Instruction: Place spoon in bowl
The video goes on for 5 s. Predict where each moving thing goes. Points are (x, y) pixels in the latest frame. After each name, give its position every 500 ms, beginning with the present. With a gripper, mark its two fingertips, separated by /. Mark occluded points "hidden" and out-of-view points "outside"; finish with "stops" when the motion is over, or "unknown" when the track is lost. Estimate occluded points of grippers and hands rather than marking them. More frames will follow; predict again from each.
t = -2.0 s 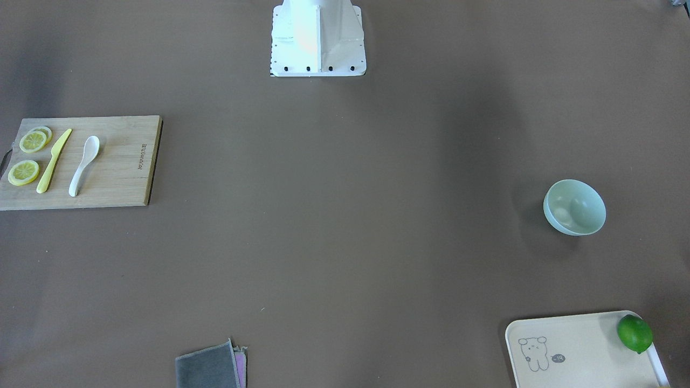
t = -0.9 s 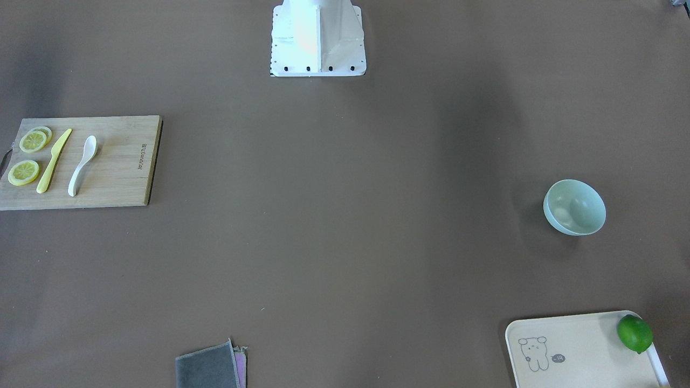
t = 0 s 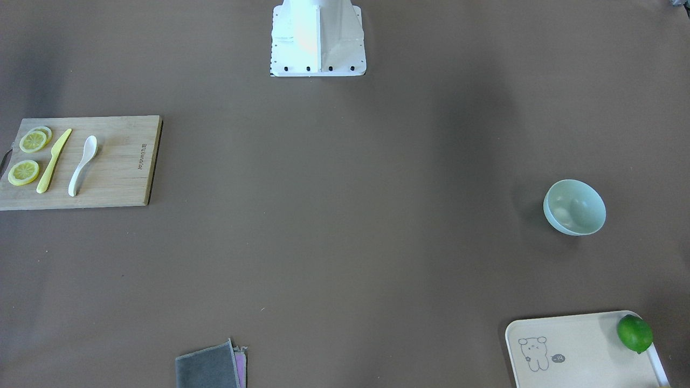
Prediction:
pale green bowl: (575, 207) (575, 207) (575, 207) (575, 207) (575, 207) (575, 207) (575, 207) (575, 207) (574, 207) (556, 208) (489, 199)
robot's left gripper: outside outside outside (689, 158)/(651, 156) (647, 185)/(611, 184) (644, 197)/(609, 196) (631, 205)/(595, 204) (620, 208)/(592, 207) (606, 209)/(598, 209) (593, 207)/(592, 207) (556, 192)/(555, 192)
robot's right gripper: outside outside outside outside outside outside outside outside outside outside (2, 124)/outside

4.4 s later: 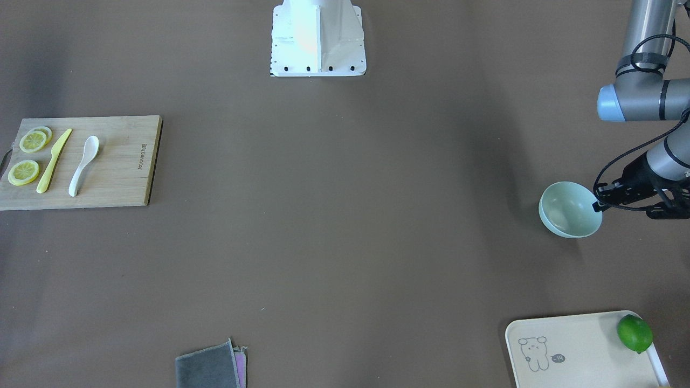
pale green bowl: (570, 210) (504, 201) (437, 192) (370, 182) (337, 179) (313, 177) (312, 181) stops
white spoon: (85, 163) (85, 163) (85, 163) (85, 163) (85, 163) (85, 163) (85, 163) (85, 163) (86, 162) (118, 164) (180, 168)
robot's left gripper: (597, 208)/(595, 208) (568, 195)/(567, 195) (481, 186)/(480, 186) (397, 181)/(396, 181) (357, 173)/(355, 173) (342, 174)/(340, 174) (342, 176)/(340, 176) (344, 176)/(334, 176) (353, 170)/(326, 171) (382, 164)/(349, 163) (471, 160)/(433, 156)
robot's right gripper: outside outside (49, 136)/(7, 141) (89, 146)/(48, 148) (92, 152)/(53, 153) (93, 165)/(56, 164) (96, 179)/(66, 177) (93, 179)/(67, 177) (84, 178)/(77, 178) (100, 176)/(93, 176) (166, 182)/(158, 182)

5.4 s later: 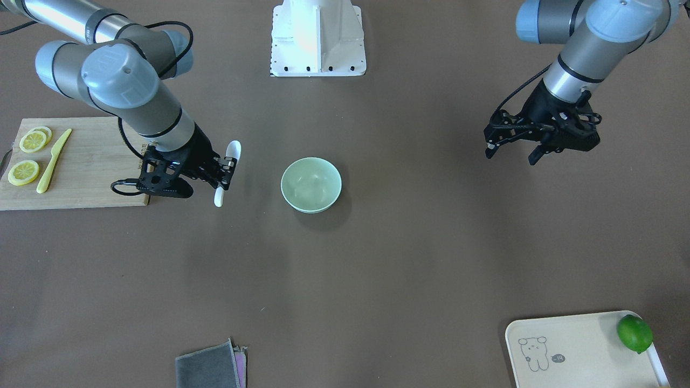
white spoon: (227, 171) (266, 192) (289, 201) (300, 202) (305, 201) (307, 199) stops
robot's left gripper: (527, 162)/(487, 156) (548, 166)/(508, 160) (545, 172)/(505, 166) (540, 182)/(501, 176) (538, 181)/(498, 174) (567, 184)/(526, 178) (689, 171)/(640, 165) outside outside stops
robot's right gripper: (226, 187)/(219, 186) (273, 208)/(265, 207) (291, 218)/(283, 216) (303, 215)/(296, 213) (314, 216)/(290, 211) (274, 208)/(233, 202) (131, 187)/(84, 188) outside outside outside outside

